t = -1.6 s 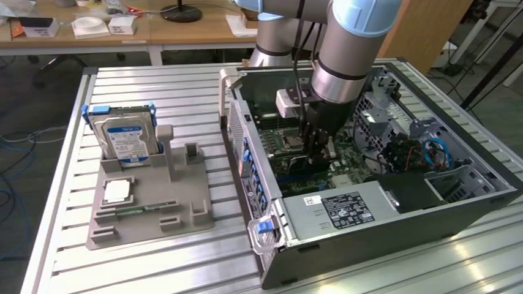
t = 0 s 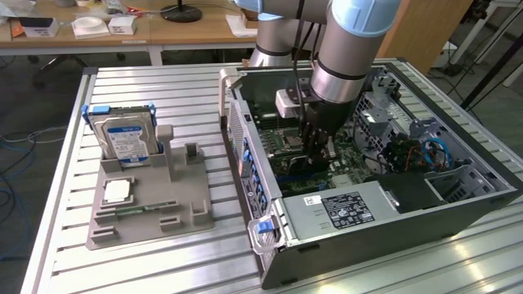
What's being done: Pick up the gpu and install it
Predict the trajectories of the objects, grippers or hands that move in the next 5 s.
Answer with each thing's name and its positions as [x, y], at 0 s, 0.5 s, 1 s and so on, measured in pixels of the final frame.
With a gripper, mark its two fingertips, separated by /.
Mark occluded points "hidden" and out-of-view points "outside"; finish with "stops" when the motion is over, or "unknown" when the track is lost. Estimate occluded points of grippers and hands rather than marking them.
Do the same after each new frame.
gripper: [305, 161]/[308, 167] [304, 162]/[307, 168] [304, 162]/[307, 169] [304, 162]/[307, 169] [304, 162]/[307, 169] [304, 163]/[307, 169] [304, 164]/[306, 170] [304, 163]/[307, 170] [303, 162]/[307, 171] [302, 157]/[310, 172] [303, 150]/[312, 170]

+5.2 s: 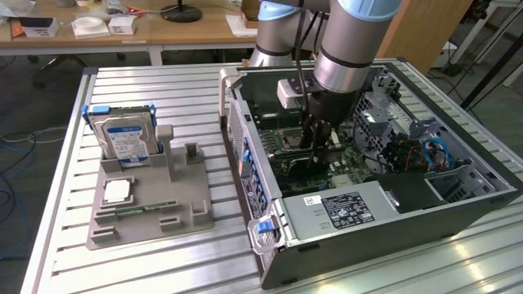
gripper: [304, 148]/[313, 168] [306, 149]/[312, 161] [309, 149]/[311, 155] [310, 152]/[310, 152] [310, 152]/[310, 152] [308, 153]/[308, 153] [303, 153]/[303, 153] [301, 155]/[301, 155] stops

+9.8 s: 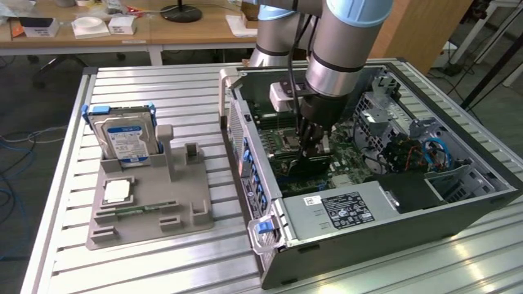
gripper: [302, 160]/[302, 160] [303, 155]/[303, 156] [298, 154]/[298, 154] [290, 154]/[290, 155] [286, 153]/[286, 153] [282, 151]/[282, 152] [275, 152]/[275, 152] [270, 152]/[270, 153] [267, 153]/[267, 153] stops

